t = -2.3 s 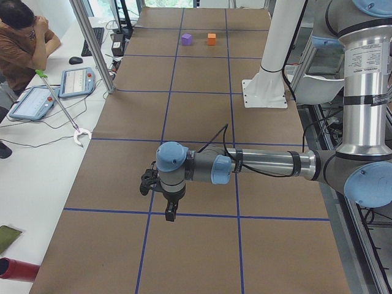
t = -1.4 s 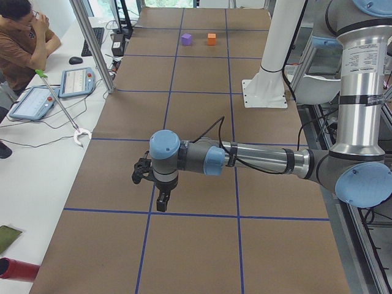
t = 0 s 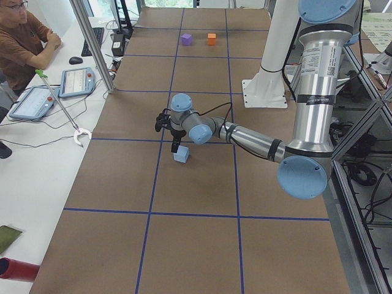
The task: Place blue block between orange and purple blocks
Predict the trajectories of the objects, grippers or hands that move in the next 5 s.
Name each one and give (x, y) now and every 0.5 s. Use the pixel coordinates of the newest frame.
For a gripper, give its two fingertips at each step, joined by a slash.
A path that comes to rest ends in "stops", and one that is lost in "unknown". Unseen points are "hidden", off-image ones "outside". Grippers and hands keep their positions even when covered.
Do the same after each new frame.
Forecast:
light blue block: (181, 154) (181, 154) (181, 153) (182, 151) (182, 126) (183, 100) (186, 80) (185, 83) (185, 87) stops
robot's left gripper: (175, 152)/(179, 138) (178, 157)/(182, 144) (176, 160)/(181, 148) (177, 156)/(180, 148) (174, 134)/(176, 125) (180, 102)/(180, 95) (183, 85)/(182, 79) (183, 87)/(182, 82) (182, 91)/(182, 86) (180, 92)/(181, 85) (171, 90)/(171, 80)
robot's right gripper: (197, 6)/(197, 2) (197, 6)/(197, 2) (197, 6)/(196, 2) (196, 6)/(196, 2) (195, 5)/(195, 1) (195, 5)/(194, 1) (194, 4)/(193, 0) outside (182, 3)/(184, 0) (180, 8)/(182, 5) (179, 19)/(182, 16)

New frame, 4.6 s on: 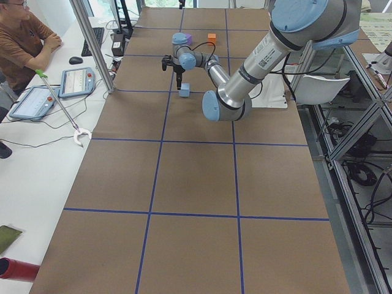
light blue block: (184, 90) (184, 90) (184, 90) (184, 90) (184, 90) (184, 90) (186, 80) (189, 65) (191, 50) (192, 40) (192, 33)
robot's left gripper: (179, 90)/(180, 82) (168, 96)/(167, 84) (155, 129)/(158, 116) (141, 157)/(148, 143) (139, 163)/(146, 149) (138, 164)/(146, 149) (139, 165)/(147, 150) (139, 165)/(147, 150) (139, 164)/(147, 149) (146, 164)/(155, 149) (148, 165)/(156, 150)
robot's right gripper: (180, 9)/(182, 7) (180, 25)/(183, 23) (185, 57)/(187, 51) (184, 80)/(186, 72) (183, 88)/(184, 79) (184, 89)/(184, 80) (184, 94)/(184, 85) (183, 90)/(183, 85) (189, 60)/(190, 54) (189, 34)/(188, 29) (188, 25)/(187, 21)

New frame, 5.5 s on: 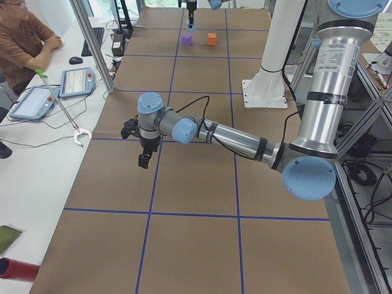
light blue block: (191, 26) (191, 28) (194, 31) (197, 35) (199, 38) stops
robot's left gripper: (146, 167)/(154, 152) (144, 167)/(153, 152) (143, 166)/(152, 151) (143, 166)/(152, 151) (143, 166)/(152, 151) (143, 165)/(152, 150) (143, 165)/(152, 150) (143, 165)/(152, 150) (143, 165)/(152, 150) (143, 174)/(154, 158) (162, 208)/(173, 189)
robot's right gripper: (190, 28)/(189, 25) (189, 31)/(189, 27) (193, 33)/(193, 30) (196, 36)/(196, 33) (197, 39)/(197, 36) (198, 41)/(197, 37) (198, 41)/(197, 38) (197, 41)/(196, 35) (193, 31)/(192, 25) (193, 12)/(191, 6) (197, 1)/outside

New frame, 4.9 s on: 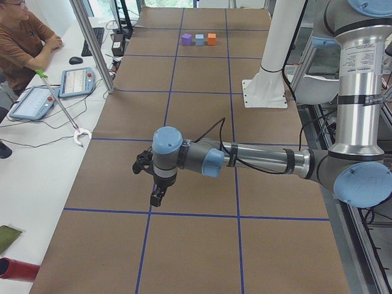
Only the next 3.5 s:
robot's left gripper: (158, 204)/(169, 186) (173, 221)/(181, 200) (168, 217)/(176, 195) (171, 214)/(177, 192) stops

